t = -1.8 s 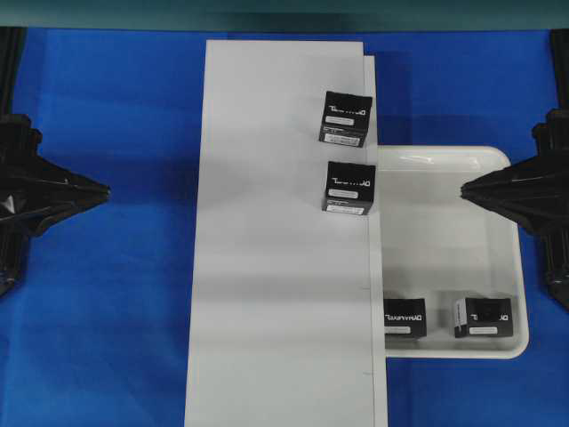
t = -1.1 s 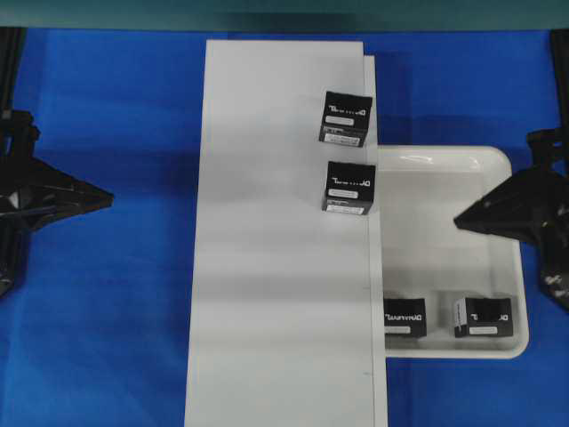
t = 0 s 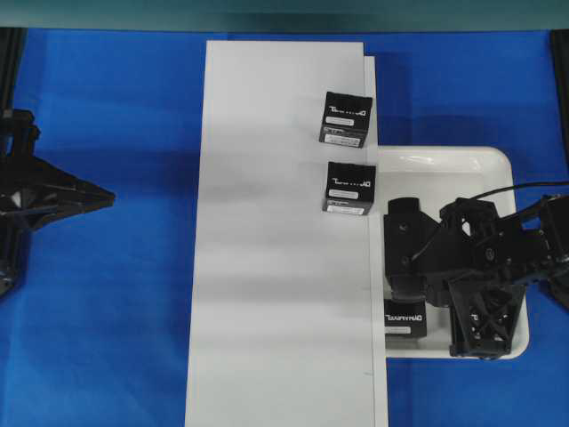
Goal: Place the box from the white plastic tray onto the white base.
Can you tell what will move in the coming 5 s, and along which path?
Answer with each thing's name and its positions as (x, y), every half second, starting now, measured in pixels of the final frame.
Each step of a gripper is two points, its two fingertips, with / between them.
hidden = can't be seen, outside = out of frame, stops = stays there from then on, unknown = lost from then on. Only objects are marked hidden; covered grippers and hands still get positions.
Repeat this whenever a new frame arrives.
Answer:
black Dynamixel box: (403, 318) (403, 318) (403, 318) (403, 318) (403, 318) (406, 317) (434, 301) (456, 277) (433, 263) (380, 267) (355, 266)
robot's left gripper: (103, 203)/(103, 203) (104, 201)/(104, 201) (104, 201)/(104, 201) (104, 202)/(104, 202) (105, 202)/(105, 202) (103, 202)/(103, 202) (99, 200)/(99, 200) (89, 204)/(89, 204) stops
robot's right gripper: (428, 304)/(428, 297) (412, 351)/(406, 281) (405, 353)/(401, 287) (402, 352)/(399, 289) (403, 352)/(399, 290) (404, 340)/(402, 303) (435, 334)/(433, 295) (479, 295)/(476, 252) (442, 285)/(442, 240) (379, 289)/(380, 244) (353, 294)/(353, 252)

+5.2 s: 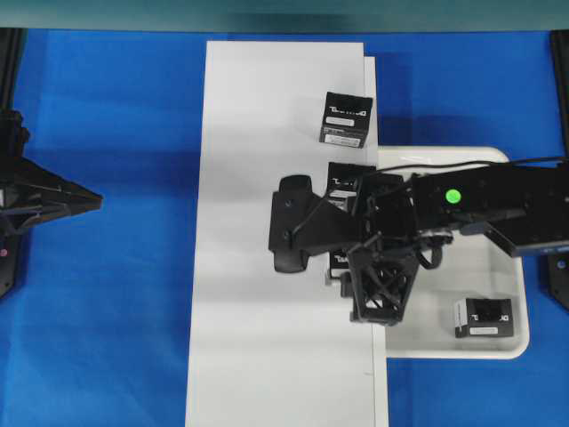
robot's left gripper: (85, 204)/(85, 204) (85, 204)/(85, 204) (86, 204)/(86, 204) (88, 206)/(88, 207) (87, 205)/(87, 205) (89, 207)/(89, 207) (93, 209)/(93, 209) (115, 211)/(115, 211) (112, 209)/(112, 209) (99, 206)/(99, 206) (99, 207)/(99, 207)
robot's right gripper: (350, 288)/(350, 247) (347, 290)/(346, 249) (346, 290)/(345, 250) (344, 290)/(343, 251) (349, 303)/(348, 239) (346, 300)/(346, 235) (356, 282)/(356, 208) (414, 247)/(410, 167) (490, 232)/(483, 151) (506, 235)/(498, 157) (514, 235)/(505, 156)

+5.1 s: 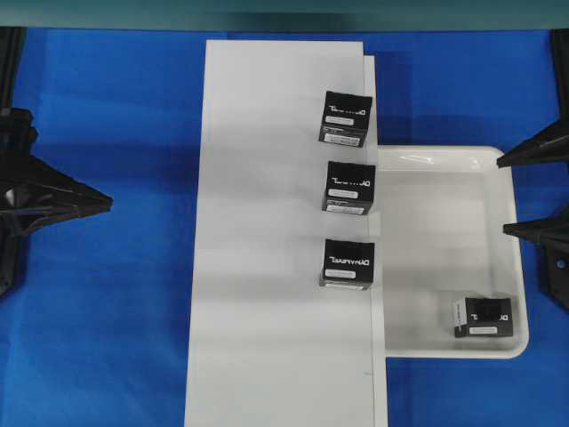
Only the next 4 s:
robot's left gripper: (99, 208)/(99, 208) (100, 208)/(100, 209) (100, 209)/(100, 209) (100, 209)/(100, 210) (99, 209)/(99, 209) (83, 212)/(83, 212) (61, 217)/(61, 217) (59, 217)/(59, 217) (63, 222)/(63, 222)
robot's right gripper: (514, 236)/(505, 157) (517, 236)/(507, 158) (523, 238)/(514, 161) (523, 239)/(514, 161) (530, 241)/(520, 165) (531, 244)/(521, 169) (519, 248)/(511, 176) stops

